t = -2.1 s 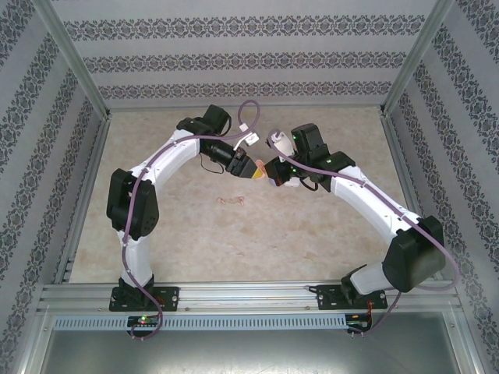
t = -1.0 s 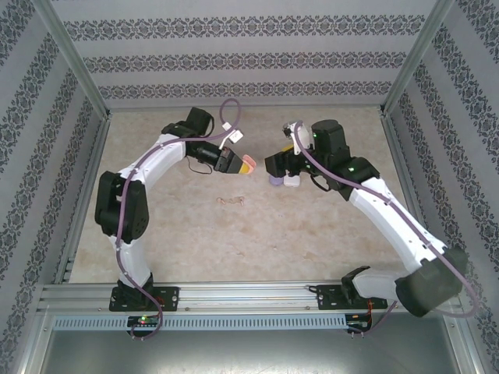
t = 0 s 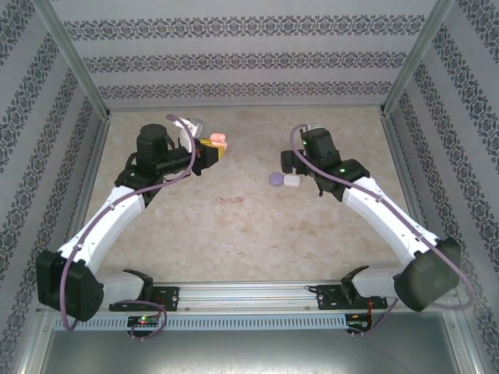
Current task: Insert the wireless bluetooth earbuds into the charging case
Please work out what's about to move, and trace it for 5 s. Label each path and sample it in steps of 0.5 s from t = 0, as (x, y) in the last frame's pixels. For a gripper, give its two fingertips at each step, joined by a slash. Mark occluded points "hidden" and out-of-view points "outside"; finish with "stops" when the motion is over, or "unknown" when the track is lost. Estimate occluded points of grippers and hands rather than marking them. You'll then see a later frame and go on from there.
pink charging case: (218, 141) (198, 141) (181, 141) (178, 139) (176, 139) (175, 139) (175, 139) (178, 140) (193, 145) (209, 152) (230, 168)
robot's left gripper: (220, 146)/(223, 148) (200, 148)/(204, 150) (184, 145)/(188, 146) (181, 144)/(185, 144) (180, 144)/(184, 144) (179, 143)/(183, 144) (179, 143)/(183, 143) (179, 143)/(183, 143) (186, 144)/(190, 144) (213, 158)/(216, 161) (232, 172)/(235, 175)
robot's right gripper: (288, 157)/(318, 155) (241, 182)/(259, 177) (221, 195)/(231, 192) (216, 199)/(227, 195) (216, 200)/(226, 197) (217, 202)/(225, 198) (219, 201)/(225, 198) (224, 201)/(228, 199) (239, 182)/(244, 181) (254, 158)/(260, 156) (256, 145)/(262, 144)

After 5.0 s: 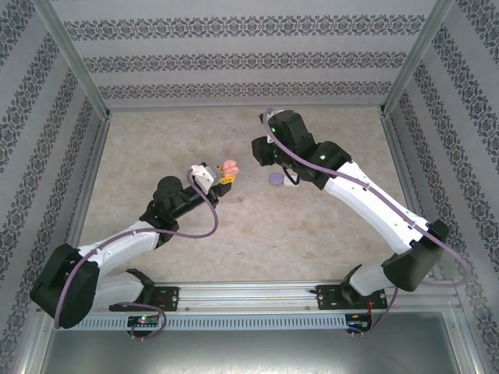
pink charging case: (230, 168) (234, 159) (229, 155) (223, 152) (220, 152) (217, 152) stops
robot's left gripper: (231, 172)/(234, 175) (237, 162)/(240, 166) (237, 159)/(240, 163) (223, 154)/(227, 157) (218, 154)/(222, 157) stops
robot's right gripper: (256, 146)/(263, 144) (247, 151)/(254, 148) (245, 149)/(252, 146) (276, 176)/(292, 178) (263, 224)/(279, 222) (259, 234)/(276, 231) (255, 239)/(270, 236) (256, 237)/(269, 234) (259, 238)/(270, 235) stops

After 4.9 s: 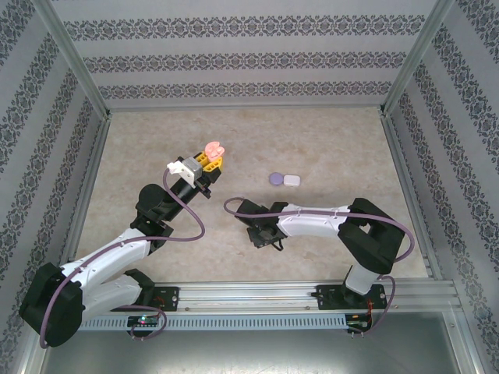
pink charging case: (214, 151) (214, 151) (218, 150) (232, 157) (236, 155) (241, 152) (244, 151) (244, 151) (244, 150) (243, 150) (237, 145)
robot's left gripper: (217, 154)/(221, 157) (217, 154)/(221, 158) (220, 153)/(224, 156) (233, 160)/(236, 164) (245, 154)/(248, 158) (246, 153)/(249, 157) (246, 153)/(248, 157) (246, 153)/(248, 157) (246, 154)/(249, 158) (246, 153)/(249, 157) (239, 148)/(242, 152)
robot's right gripper: (260, 239)/(266, 236) (263, 238)/(266, 237) (264, 206)/(267, 205) (267, 140)/(270, 139) (248, 140)/(252, 139) (244, 143)/(248, 142) (242, 144)/(245, 142) (240, 147)/(243, 146) (241, 150)/(244, 149) (239, 149)/(250, 145) (250, 144)/(267, 140)

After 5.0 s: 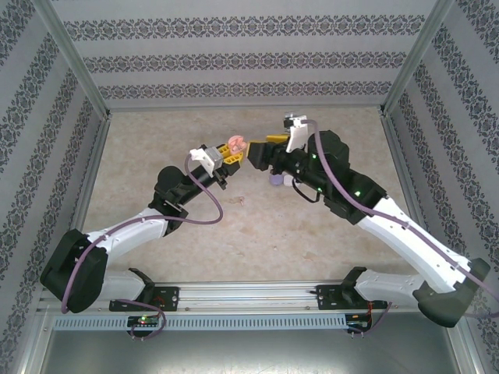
pink charging case: (237, 145) (214, 143) (202, 144) (196, 145) (195, 145) (194, 144) (194, 144) (195, 145) (202, 146) (215, 152) (235, 151)
pink earbud: (236, 143) (213, 143) (200, 144) (195, 145) (193, 145) (193, 145) (193, 145) (193, 146) (200, 146) (214, 152) (233, 149)
robot's left gripper: (239, 148)/(242, 152) (215, 145)/(220, 148) (204, 147)/(208, 149) (200, 148)/(204, 151) (198, 147)/(203, 150) (198, 147)/(202, 150) (198, 147)/(202, 150) (198, 147)/(203, 150) (204, 148)/(209, 151) (217, 155)/(221, 159) (237, 155)/(240, 159)
robot's right gripper: (249, 144)/(266, 140) (259, 175)/(276, 176) (240, 195)/(253, 195) (238, 196)/(249, 195) (237, 199)/(246, 197) (238, 199)/(246, 198) (239, 199)/(245, 198) (243, 200)/(247, 199) (247, 178)/(251, 177) (255, 143)/(260, 144) (256, 139)/(261, 138)

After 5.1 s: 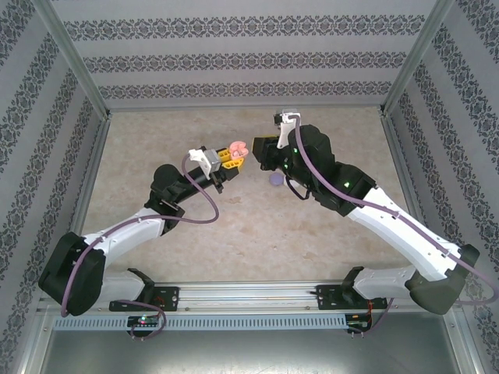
robot's right gripper: (256, 140)/(261, 140) (251, 138)/(256, 138) (248, 142)/(253, 141) (248, 143)/(253, 142) (248, 144)/(253, 143) (245, 145)/(250, 144) stops

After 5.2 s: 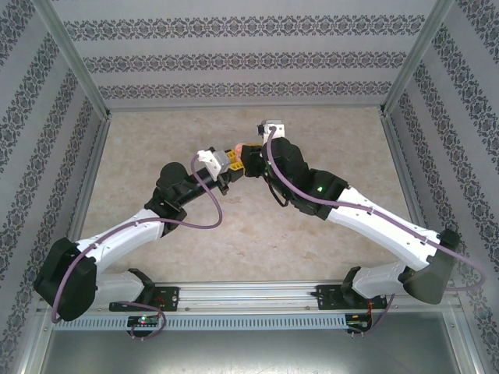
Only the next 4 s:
pink charging case: (242, 153) (241, 149) (243, 148) (248, 150) (254, 159) (259, 168) (247, 161) (245, 166) (246, 176)
pink earbud: (240, 151) (239, 148) (241, 146) (246, 148) (253, 158) hidden hidden hidden hidden
pink earbud: hidden hidden hidden (252, 153) (257, 162) hidden hidden hidden hidden
robot's left gripper: (245, 155)/(248, 159) (245, 153)/(248, 157) (247, 151)/(250, 155) (249, 152)/(252, 157) (257, 163)/(259, 167) (260, 167)/(262, 171) (248, 158)/(250, 161) (239, 163)/(242, 163) (244, 178)/(247, 178)
robot's right gripper: (245, 149)/(249, 149) (245, 146)/(259, 147) (247, 144)/(268, 145) (259, 138)/(279, 140) (256, 135)/(259, 135) (259, 156)/(259, 156) (294, 171)/(305, 174) (303, 184)/(322, 190) (306, 182)/(325, 189)

